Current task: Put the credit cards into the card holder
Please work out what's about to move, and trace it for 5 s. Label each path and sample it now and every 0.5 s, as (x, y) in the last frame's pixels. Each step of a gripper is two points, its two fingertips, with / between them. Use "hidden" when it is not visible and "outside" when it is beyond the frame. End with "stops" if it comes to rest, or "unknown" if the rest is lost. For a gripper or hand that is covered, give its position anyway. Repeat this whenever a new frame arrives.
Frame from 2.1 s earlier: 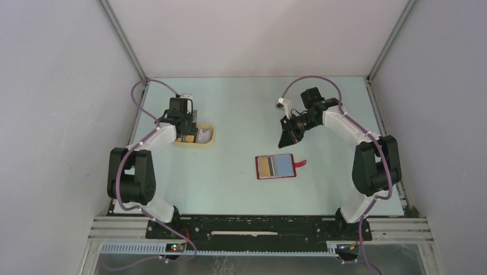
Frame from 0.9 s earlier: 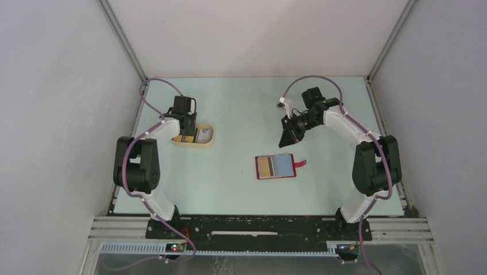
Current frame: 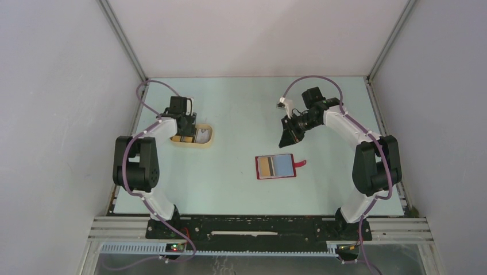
orange credit card with black stripe: (189, 135) (188, 135) (188, 135) (187, 135) (187, 135) (186, 135) (187, 134) (198, 135) (218, 141) (246, 155) (263, 165)
robot's left gripper: (180, 134)/(190, 135) (183, 133)/(188, 134) (182, 133)/(187, 133) (182, 132)/(185, 132) (184, 130)/(184, 130) (186, 129)/(186, 129) (189, 131)/(189, 131) (198, 135)/(198, 135) (220, 142)/(220, 142) (248, 156)/(248, 156) (262, 165)/(262, 165)
robot's right gripper: (280, 145)/(280, 145) (280, 146)/(280, 145) (280, 145)/(280, 145) (280, 145)/(280, 145) (280, 146)/(280, 145) (280, 146)/(280, 145) (280, 146)/(280, 145) (280, 146)/(280, 145) (279, 146)/(280, 145) (280, 148)/(281, 148) (284, 157)/(284, 157)

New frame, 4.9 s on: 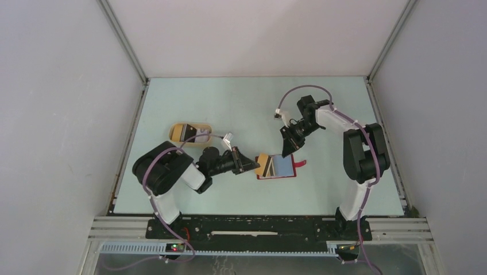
orange credit card with black stripe: (263, 165) (265, 166) (266, 167) (267, 167) (268, 166) (270, 165) (271, 165) (272, 166) (273, 166) stops
robot's left gripper: (260, 165)/(260, 165) (265, 165)/(265, 165) (265, 167)/(265, 167) (265, 167)/(265, 167) (266, 166)/(266, 166) (268, 165)/(268, 165) (270, 165)/(270, 165) (273, 165)/(273, 165) (273, 166)/(273, 166) (273, 165)/(273, 165) (277, 165)/(277, 165)
robot's right gripper: (283, 156)/(284, 155) (284, 159)/(285, 158) (285, 160)/(285, 159) (284, 161)/(284, 160) (282, 165)/(283, 164) (284, 163)/(284, 162) (295, 165)/(296, 164) stops

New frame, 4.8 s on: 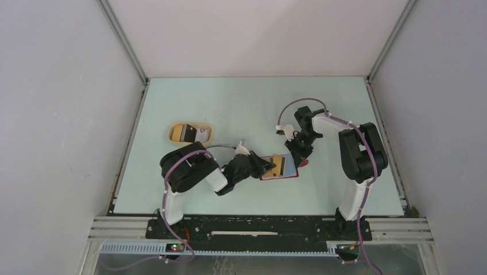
orange credit card with black stripe: (276, 166) (277, 165) (277, 165) (276, 166) (273, 169) (271, 172) (269, 172) (267, 171) (268, 171) (272, 171) (272, 171)
red card holder: (279, 166) (278, 166) (278, 166) (277, 167) (275, 170) (273, 171) stops
robot's left gripper: (276, 165)/(276, 165) (276, 166)/(276, 166) (275, 164)/(275, 164) (274, 165)/(274, 165) (273, 168)/(273, 168) (269, 171)/(269, 171) (267, 172)/(267, 172) (265, 171)/(265, 171) (267, 170)/(267, 170) (272, 171)/(272, 171) (270, 174)/(273, 172)

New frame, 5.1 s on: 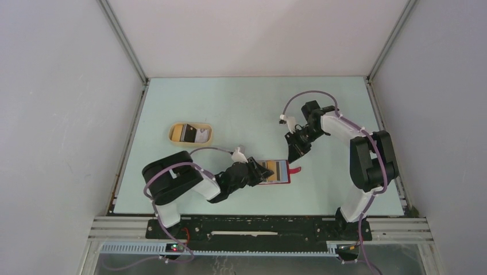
robot's left gripper: (269, 174)/(273, 172) (267, 175)/(272, 173) (258, 174)/(261, 174) (260, 173)/(261, 173) (259, 172)/(259, 172) (255, 173)/(256, 173) (243, 158)/(246, 158) (218, 152)/(233, 155) (243, 165)/(254, 169) (264, 168)/(269, 170) (267, 173)/(271, 173)
robot's right gripper: (289, 162)/(289, 162) (270, 158)/(270, 157) (262, 165)/(262, 165) (265, 169)/(265, 169) (268, 170)/(268, 169) (273, 163)/(273, 163) (298, 134)/(300, 131) (294, 152)/(301, 141) (286, 165)/(292, 162) (280, 172)/(285, 172) (281, 172)/(286, 173)

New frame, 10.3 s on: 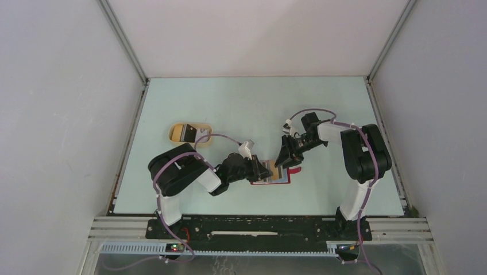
orange credit card with black stripe: (275, 169) (272, 169) (270, 169) (270, 169) (269, 169) (267, 169) (265, 169) (263, 169) stops
robot's left gripper: (271, 173)/(272, 173) (268, 172)/(272, 172) (267, 171)/(273, 171) (266, 173)/(274, 173) (267, 172)/(274, 172) (264, 172)/(271, 171) (259, 171)/(265, 171) (254, 169)/(260, 169) (242, 162)/(247, 163) (190, 143)/(210, 142) (173, 134)/(193, 135)
robot's right gripper: (275, 166)/(279, 168) (273, 166)/(276, 168) (272, 166)/(274, 168) (272, 167)/(273, 168) (271, 168)/(273, 170) (270, 168)/(273, 170) (271, 169)/(274, 171) (274, 164)/(277, 165) (272, 165)/(272, 165) (275, 165)/(276, 165) (271, 152)/(273, 141)

